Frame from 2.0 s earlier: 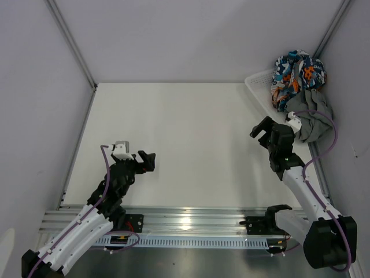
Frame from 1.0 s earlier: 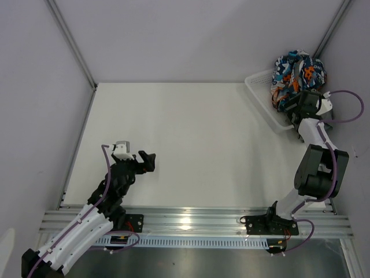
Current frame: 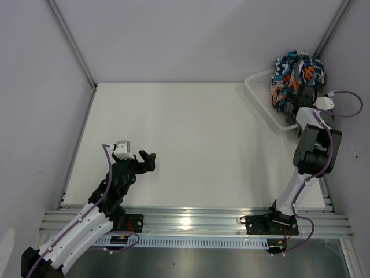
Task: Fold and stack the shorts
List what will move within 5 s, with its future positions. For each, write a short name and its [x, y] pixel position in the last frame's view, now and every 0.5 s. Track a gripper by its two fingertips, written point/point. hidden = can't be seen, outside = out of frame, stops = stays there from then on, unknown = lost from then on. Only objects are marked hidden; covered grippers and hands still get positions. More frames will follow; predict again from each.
grey shorts: [310, 113] [299, 92] [232, 103] [208, 150] [208, 151] [208, 151] [208, 151] [208, 151] [209, 150] [211, 147] [207, 138]
robot's left gripper: [135, 155]/[154, 154] [135, 155]/[154, 153] [135, 154]/[153, 153] [133, 155]/[152, 153] [144, 157]/[162, 158] [161, 160]/[176, 163] [166, 160]/[181, 163] [171, 161]/[181, 162] [177, 161]/[177, 161] [173, 158]/[173, 158] [170, 109]/[170, 109]
robot's right gripper: [299, 109]/[299, 110] [297, 73]/[297, 73] [231, 72]/[231, 72] [226, 122]/[238, 129] [215, 135]/[230, 137] [202, 116]/[217, 114] [214, 122]/[221, 120] [216, 120]/[222, 118] [217, 116]/[221, 115] [225, 113]/[225, 113] [246, 91]/[246, 91]

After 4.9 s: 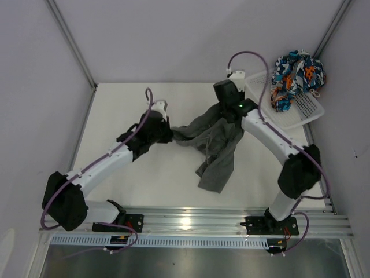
grey shorts: [214, 142] [191, 130] [190, 136] [192, 139] [189, 133] [187, 133] [187, 133] [187, 133] [193, 138] [194, 144] [194, 144]
robot's left gripper: [172, 133]/[172, 133] [136, 105]/[136, 105] [126, 94]/[126, 94] [152, 105]/[152, 105] [139, 101]/[148, 92] [130, 107]/[140, 96] [120, 112]/[130, 100] [119, 113]/[129, 102] [131, 122]/[141, 111] [135, 127]/[144, 117] [139, 128]/[144, 122]
robot's right gripper: [239, 103]/[239, 103] [250, 97]/[250, 97] [241, 89]/[241, 89] [230, 92]/[230, 92] [202, 79]/[216, 81] [162, 144]/[168, 141] [144, 173]/[153, 168] [146, 175]/[150, 173] [173, 190]/[173, 190] [177, 201]/[177, 201] [176, 202]/[176, 202]

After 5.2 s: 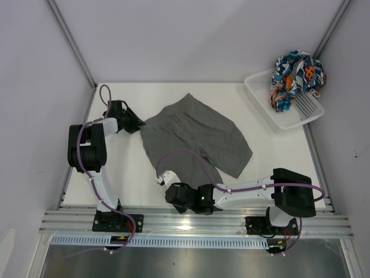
grey shorts: [194, 144] [194, 147] [186, 152] [180, 149] [189, 141] [194, 139] [198, 134] [201, 133] stops
robot's left gripper: [141, 128]/[145, 124] [145, 124]/[145, 124] [135, 124]/[135, 124] [129, 116]/[129, 116] [136, 99]/[136, 99] [155, 89]/[155, 89] [163, 90]/[164, 87] [158, 92]/[164, 76] [139, 98]/[149, 85] [145, 115]/[156, 104] [147, 115]/[159, 104]
robot's right gripper: [175, 202]/[175, 202] [172, 203]/[172, 203] [168, 211]/[168, 211] [181, 174]/[181, 174] [217, 145]/[217, 145] [234, 146]/[234, 146] [241, 140]/[241, 140] [243, 140]/[254, 146] [224, 144]/[235, 146] [216, 163]/[228, 167] [214, 166]/[225, 173]

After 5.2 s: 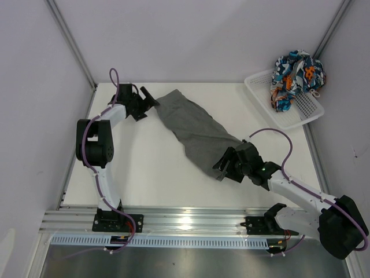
grey shorts: [201, 133] [201, 133] [201, 133] [201, 133] [201, 133] [202, 135] [205, 137] [203, 137] [197, 138] [190, 139] [188, 145]
robot's left gripper: [147, 115]/[159, 105] [148, 115]/[159, 104] [149, 114]/[161, 104] [150, 114]/[162, 104] [150, 114]/[162, 104] [150, 120]/[163, 111] [153, 119]/[164, 109] [161, 115]/[170, 106] [171, 102]/[171, 102] [144, 117]/[144, 117] [136, 126]/[137, 126]
robot's right gripper: [213, 167]/[225, 174] [214, 170]/[224, 179] [215, 170]/[224, 179] [212, 170]/[220, 180] [215, 173]/[217, 174] [219, 176]/[219, 176] [225, 177]/[225, 177] [224, 178]/[224, 178] [225, 178]/[225, 178] [228, 162]/[229, 162] [217, 146]/[226, 149]

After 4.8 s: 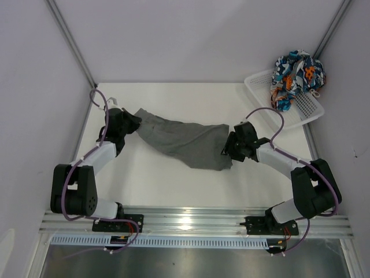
grey shorts: [187, 141] [188, 149] [187, 152] [188, 153] [190, 154] [192, 155] [195, 155] [190, 150] [173, 134] [155, 117] [105, 95]
robot's left gripper: [140, 119]/[140, 119] [136, 145]/[137, 145] [131, 162]/[142, 151] [131, 163]/[143, 151] [135, 158]/[147, 148] [141, 156]/[152, 147] [147, 151]/[147, 151] [146, 137]/[146, 136] [132, 109]/[132, 109] [126, 93]/[126, 93] [71, 70]/[71, 70]
robot's right gripper: [222, 153]/[231, 156] [198, 137]/[205, 139] [159, 142]/[163, 143] [158, 152]/[161, 153] [164, 155]/[167, 155] [167, 156]/[170, 156] [168, 157]/[171, 156] [180, 153]/[187, 152] [192, 146]/[201, 146] [195, 144]/[204, 144] [199, 143]/[208, 144]

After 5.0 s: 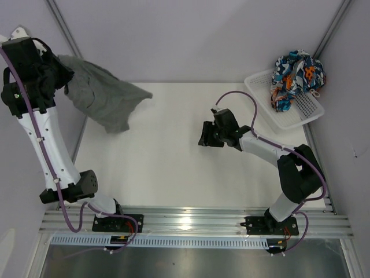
grey shorts: [103, 94] [97, 115] [177, 109] [190, 114] [189, 128] [182, 130] [176, 133] [180, 136] [180, 137] [178, 135] [173, 133]
robot's left gripper: [71, 70]/[71, 70] [93, 77]/[93, 77] [186, 81]/[186, 81] [186, 58]/[186, 58] [145, 137]/[145, 137] [134, 133]/[134, 133] [123, 133]/[123, 133] [128, 138]/[128, 138] [130, 133]/[130, 133] [130, 125]/[130, 125] [129, 118]/[130, 118]
robot's right gripper: [199, 143]/[208, 144] [197, 147]/[205, 147] [223, 135]/[231, 137] [238, 123]/[247, 126] [219, 150]/[228, 151] [210, 140]/[218, 141] [213, 140]/[220, 141] [217, 144]/[225, 145] [220, 140]/[229, 142] [200, 136]/[202, 136] [173, 133]/[173, 133]

